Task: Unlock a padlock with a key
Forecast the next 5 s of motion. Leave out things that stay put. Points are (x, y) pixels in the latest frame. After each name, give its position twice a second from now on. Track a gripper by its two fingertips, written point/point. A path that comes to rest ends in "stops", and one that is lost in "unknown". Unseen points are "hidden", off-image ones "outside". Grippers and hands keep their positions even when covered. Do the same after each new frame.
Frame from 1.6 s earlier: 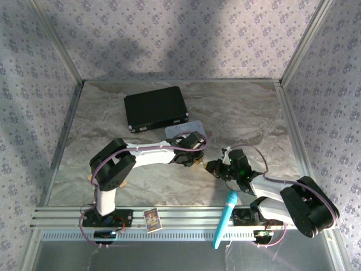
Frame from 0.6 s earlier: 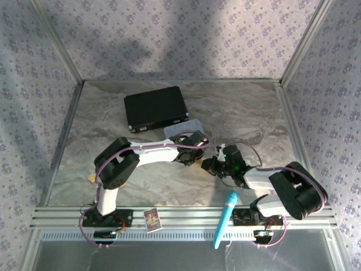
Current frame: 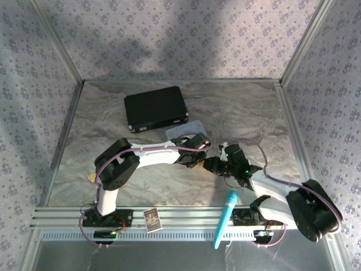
brass padlock: (200, 163) (199, 164) (197, 164) (195, 165) (193, 164) (192, 165) (192, 164) (192, 163) (190, 159) stops
pale blue tin box: (187, 137) (186, 138) (185, 138) (184, 139) (183, 139) stops
robot's left gripper: (194, 156)/(198, 153) (193, 157)/(197, 154) (192, 157)/(196, 155) (188, 157)/(192, 155) (186, 158)/(190, 155) (186, 157)/(190, 155) (185, 158)/(191, 154) (183, 156)/(189, 150) (184, 154)/(184, 153) (183, 154)/(184, 154) (187, 154)/(187, 154)
robot's right gripper: (203, 162)/(206, 164) (204, 163)/(208, 163) (201, 165)/(202, 165) (196, 165)/(198, 166) (194, 165)/(197, 165) (192, 164)/(194, 164) (192, 164)/(193, 164) (191, 163)/(192, 163) (191, 161)/(191, 161) (192, 161)/(196, 162) (193, 164)/(198, 161)

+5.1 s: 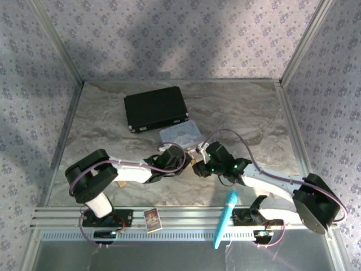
pale blue tin box: (181, 138) (181, 138) (182, 137) (185, 135) (187, 135) (189, 136) (189, 136) (189, 137) (189, 137) (188, 137) (183, 138)
robot's left gripper: (187, 154)/(187, 154) (187, 154)/(187, 154) (186, 154)/(187, 154) (188, 154)/(191, 151) (192, 154)/(194, 153) (191, 156)/(192, 155) (192, 156)/(192, 155) (193, 155)/(193, 155) (191, 154)/(193, 155) (192, 159)/(195, 160) (180, 160)/(182, 161)
robot's right gripper: (194, 165)/(200, 161) (193, 166)/(197, 164) (194, 165)/(195, 165) (195, 164)/(195, 164) (197, 166)/(197, 166) (196, 166)/(201, 164) (217, 144)/(223, 145) (208, 133)/(215, 134) (205, 133)/(211, 134) stops

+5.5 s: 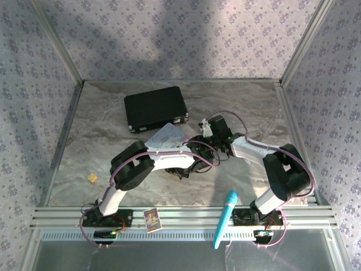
pale blue tin box: (167, 143) (166, 143) (161, 142) (155, 141) (142, 140) stops
robot's left gripper: (168, 161)/(172, 163) (169, 163)/(171, 163) (162, 164)/(164, 164) (153, 164)/(155, 164) (139, 164)/(143, 165) (139, 164)/(146, 167) (125, 157)/(146, 154) (110, 166)/(128, 154) stops
robot's right gripper: (188, 144)/(194, 145) (193, 131)/(199, 131) (184, 136)/(188, 136) (176, 150)/(179, 149) (185, 148)/(189, 147) (186, 149)/(190, 148) (173, 153)/(182, 151) (138, 166)/(151, 162) (137, 164)/(146, 161) (137, 165)/(145, 162) (141, 166)/(146, 164)

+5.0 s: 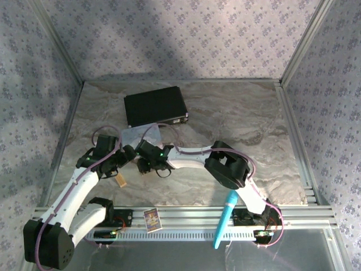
brass padlock: (142, 168) (150, 169) (155, 167) (159, 163) (162, 159) (165, 160) (170, 160) (169, 160) hidden hidden hidden
pale blue tin box: (142, 140) (144, 145) (147, 146) (149, 145) (152, 145) (153, 144) (153, 143) (155, 144) (156, 143) (157, 142) (158, 140)
robot's left gripper: (108, 164)/(125, 153) (107, 160)/(127, 152) (126, 140)/(143, 147) (134, 137)/(148, 145) (138, 135)/(150, 144) (140, 135)/(152, 143) (143, 134)/(155, 143) (143, 134)/(156, 147) (142, 147)/(150, 160) (145, 147)/(149, 156) (149, 146)/(152, 155)
robot's right gripper: (141, 166)/(146, 164) (151, 168)/(152, 167) (155, 167)/(156, 166) (159, 162)/(160, 163) (163, 156)/(164, 156) (164, 155)/(165, 156) (167, 154)/(167, 154) (167, 155)/(167, 155) (167, 155)/(167, 155) (170, 153)/(170, 154) (174, 151)/(175, 151)

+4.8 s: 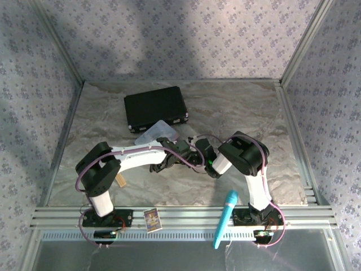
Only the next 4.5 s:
brass padlock: hidden hidden hidden (185, 160) (187, 161) (190, 162) (193, 162) stops
robot's left gripper: (147, 147)/(150, 156) (150, 145)/(154, 154) (148, 144)/(151, 154) (142, 140)/(150, 156) (133, 138)/(144, 152) (123, 135)/(136, 148) (114, 132)/(136, 137) (83, 134)/(105, 130) (90, 136)/(110, 131) (94, 133)/(114, 130)
robot's right gripper: (171, 152)/(171, 152) (174, 148)/(174, 149) (176, 149)/(176, 149) (180, 156)/(181, 156) (193, 162)/(198, 162) (200, 162)/(210, 161) (214, 135)/(234, 134) (249, 131)/(269, 135) (246, 129)/(265, 131) (241, 130)/(261, 130)

